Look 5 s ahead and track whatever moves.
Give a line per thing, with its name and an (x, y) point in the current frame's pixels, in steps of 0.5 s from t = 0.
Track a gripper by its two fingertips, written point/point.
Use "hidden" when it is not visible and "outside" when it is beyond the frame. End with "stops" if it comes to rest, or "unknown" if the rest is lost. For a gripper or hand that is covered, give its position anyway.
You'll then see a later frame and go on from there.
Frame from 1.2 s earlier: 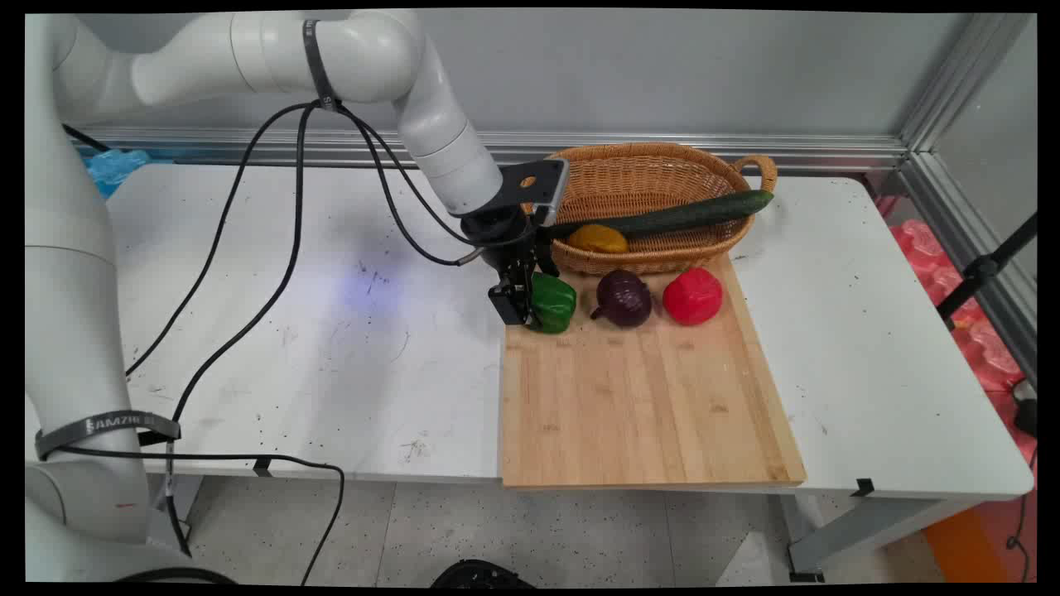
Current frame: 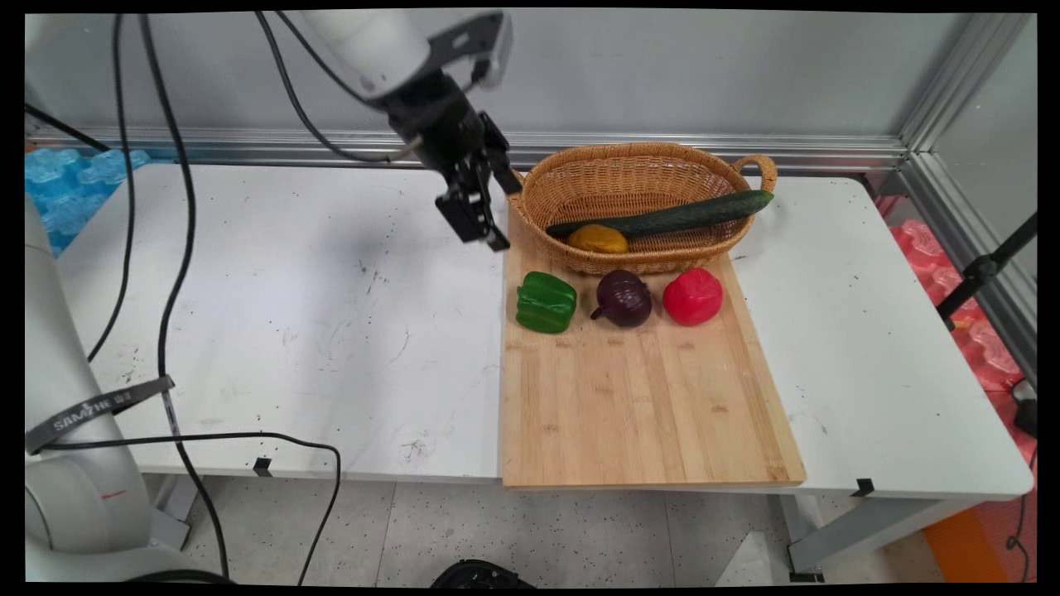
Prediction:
long green cucumber: (669, 217) (669, 217) (669, 217) (669, 217) (669, 217) (672, 212) (685, 186) (697, 160) (700, 139) (681, 156) (646, 227)
black robot gripper: (502, 248)/(517, 190) (556, 224)/(561, 175) (609, 200)/(605, 160) (655, 186)/(644, 153) (668, 211)/(660, 181) (681, 227)/(675, 199) (692, 201)/(686, 176) (703, 175)/(697, 152) (708, 158)/(699, 132) (692, 177)/(684, 150) (654, 251)/(651, 219)

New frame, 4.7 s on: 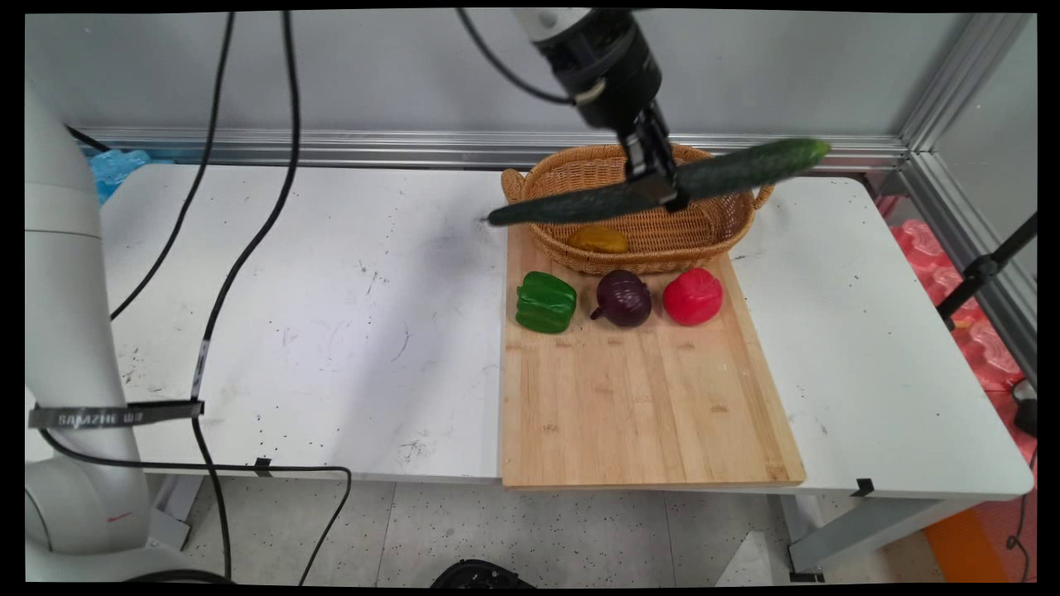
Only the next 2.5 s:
long green cucumber: (666, 185) (629, 263) (613, 325) (614, 372) (621, 389) (630, 400)
black robot gripper: (676, 209)/(667, 179) (636, 287)/(636, 255) (628, 350)/(627, 318) (625, 394)/(623, 361) (635, 417)/(631, 375) (648, 436)/(642, 383)

